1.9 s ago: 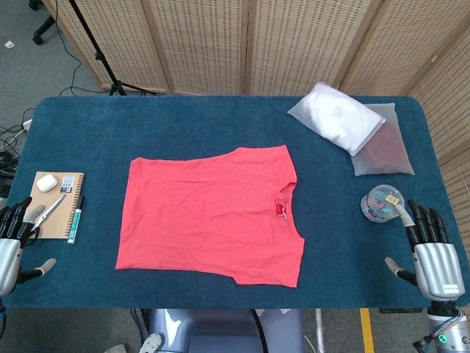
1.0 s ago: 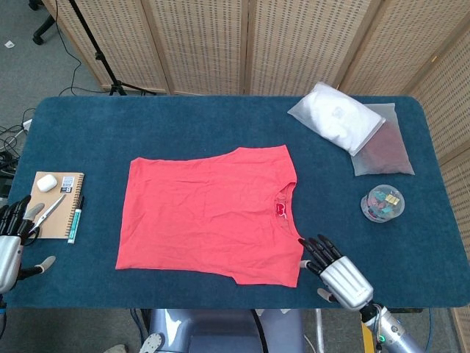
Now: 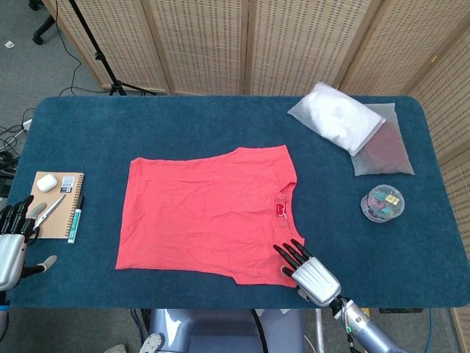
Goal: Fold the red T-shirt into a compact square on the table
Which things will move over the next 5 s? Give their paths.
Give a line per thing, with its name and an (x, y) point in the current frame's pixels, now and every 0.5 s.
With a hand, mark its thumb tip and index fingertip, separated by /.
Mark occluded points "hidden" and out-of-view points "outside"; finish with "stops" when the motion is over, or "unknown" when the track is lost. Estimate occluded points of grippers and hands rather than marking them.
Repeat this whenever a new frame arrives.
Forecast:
left robot hand: (56, 257)/(46, 204) (56, 256)/(46, 204) (57, 256)/(47, 204) (60, 257)/(52, 205) (69, 261)/(66, 209) (96, 272)/(103, 235) (112, 273)/(120, 246) (121, 270)/(129, 250) (125, 268)/(132, 253) (127, 265)/(131, 257) (128, 263)/(131, 258)
right robot hand: (300, 291)/(283, 270) (294, 289)/(277, 269) (290, 285)/(274, 266) (288, 277)/(275, 262) (287, 276)/(276, 264) stops

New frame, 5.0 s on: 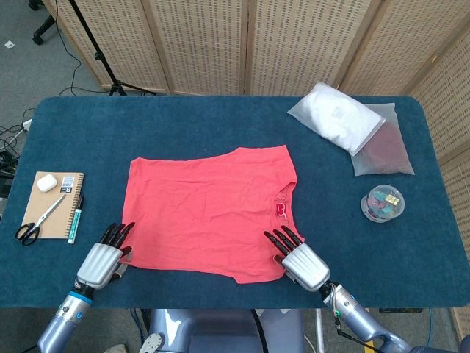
red T-shirt: (213, 215) (213, 217) (214, 235) (215, 249) (216, 244) (214, 227) (214, 220) (214, 217) (214, 215) stops
left robot hand: (128, 263)/(131, 258) (128, 270)/(132, 264) (133, 296)/(136, 290) (133, 305)/(136, 300) (129, 278)/(133, 272) (123, 243)/(126, 237) (125, 222)/(126, 215) (129, 213)/(128, 205) (132, 205)/(132, 198) (135, 202)/(136, 195) (137, 200)/(136, 180)
right robot hand: (286, 272)/(276, 262) (282, 282)/(272, 273) (285, 308)/(275, 302) (289, 323)/(278, 317) (291, 294)/(281, 286) (290, 245)/(285, 239) (289, 215)/(286, 208) (286, 199)/(284, 192) (282, 190)/(281, 183) (284, 183)/(282, 177) (284, 183)/(279, 154)

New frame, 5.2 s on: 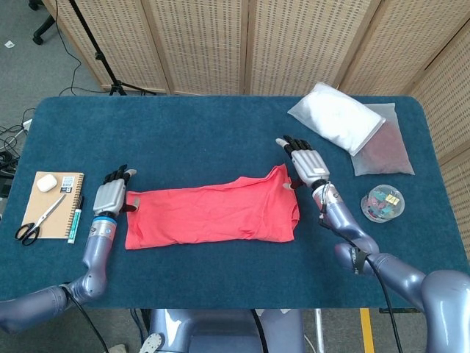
red T-shirt: (216, 212) (216, 212) (216, 212) (216, 212) (216, 212) (216, 212) (216, 212) (215, 211) (192, 207) (183, 204) (188, 203)
left robot hand: (138, 199)/(135, 171) (129, 206)/(129, 173) (118, 213)/(124, 178) (120, 209)/(125, 179) (127, 205)/(132, 184) (135, 205)/(138, 188) (139, 205)/(140, 194) (137, 205)/(137, 197) (110, 196)/(110, 187) (107, 189)/(106, 180) (126, 186)/(123, 178)
right robot hand: (284, 185)/(277, 140) (300, 199)/(293, 149) (328, 230)/(324, 176) (342, 247)/(339, 193) (341, 247)/(338, 193) stops

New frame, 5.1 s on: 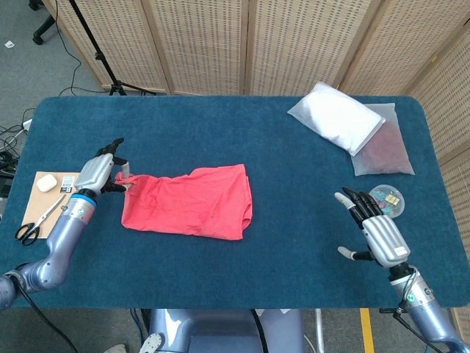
red T-shirt: (189, 203) (203, 204) (209, 203) stops
left robot hand: (129, 185)/(126, 177) (180, 186)/(178, 178) (206, 186)/(203, 179) (221, 192)/(221, 149) (201, 187)/(204, 142) (178, 198)/(187, 174) (181, 202)/(188, 184) (185, 200)/(191, 186) (188, 196)/(193, 187) (199, 199)/(205, 191) (221, 216)/(229, 209)
right robot hand: (339, 249)/(336, 194) (340, 248)/(338, 193) (344, 244)/(344, 188) (347, 242)/(348, 186) (345, 244)/(344, 189) stops

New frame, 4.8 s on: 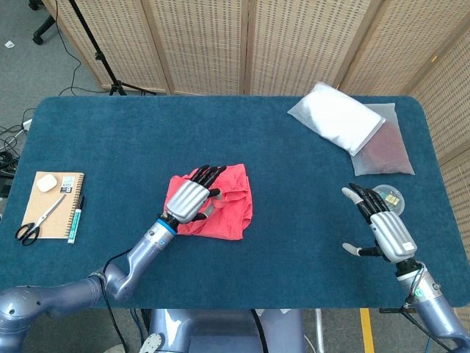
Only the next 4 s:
left robot hand: (213, 207)/(220, 199) (230, 227)/(241, 218) (231, 232)/(250, 209) (227, 219)/(246, 182) (233, 214)/(250, 176) (242, 217)/(260, 180) (239, 209)/(255, 168) (183, 198)/(187, 149) (88, 221)/(75, 171)

